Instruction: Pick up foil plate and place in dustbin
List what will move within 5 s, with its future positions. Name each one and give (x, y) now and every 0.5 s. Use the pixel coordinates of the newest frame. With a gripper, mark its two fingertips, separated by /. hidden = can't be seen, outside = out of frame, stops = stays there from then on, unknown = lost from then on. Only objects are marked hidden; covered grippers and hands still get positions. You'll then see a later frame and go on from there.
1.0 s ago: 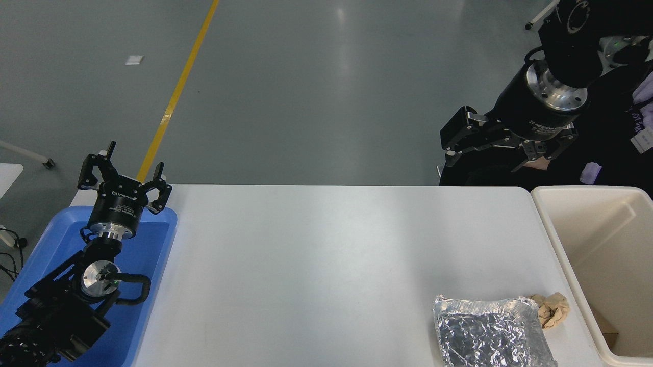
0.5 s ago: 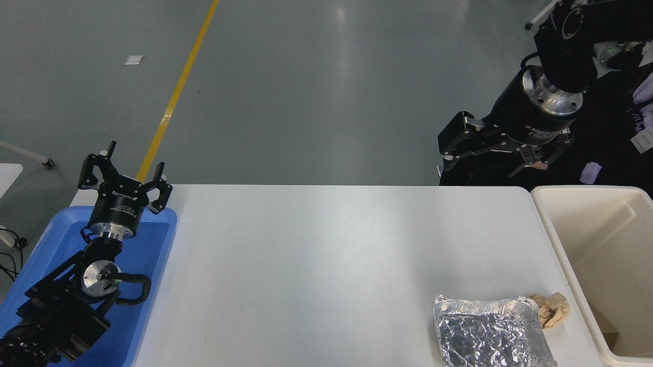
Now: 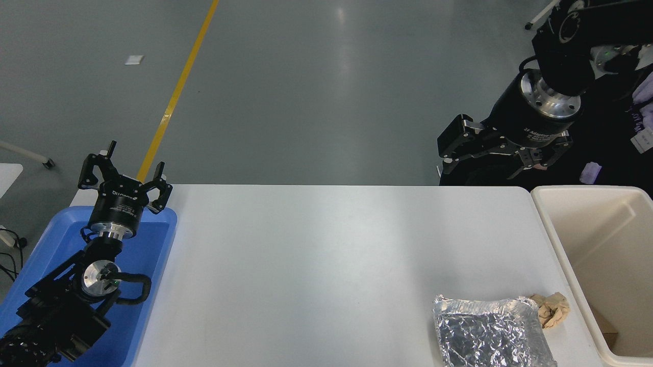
aluminium foil tray: (494, 338) (494, 338) (494, 338) (494, 338) (494, 338) (494, 338) (494, 338) (491, 338) (489, 337) (476, 313) (459, 268)
robot's right gripper: (450, 166)/(507, 172) (449, 169)/(506, 175) (452, 185)/(508, 191) (481, 230)/(537, 231) (498, 284)/(546, 283) (516, 315)/(561, 318) (519, 335)/(555, 337) (524, 335)/(536, 336) (530, 337)/(530, 337) (532, 328)/(532, 328) (519, 258)/(519, 258)

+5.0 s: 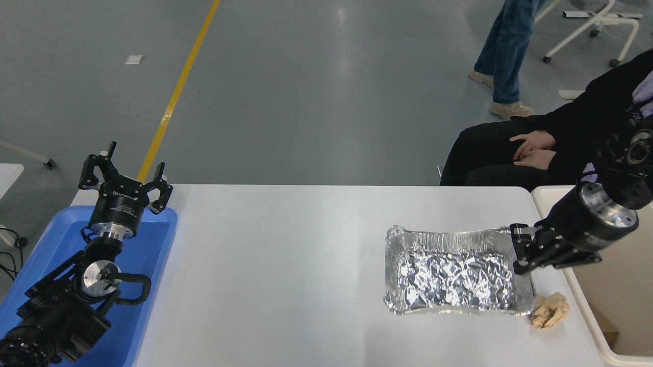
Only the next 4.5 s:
aluminium foil tray: (459, 270) (444, 186) (502, 143) (594, 193) (624, 225) (647, 244) (625, 287) hidden hidden hidden
robot's right gripper: (520, 261)/(520, 261) (513, 176)/(513, 176) (587, 156)/(587, 156) outside outside outside outside outside (616, 265)/(652, 305) (550, 216)/(600, 244)

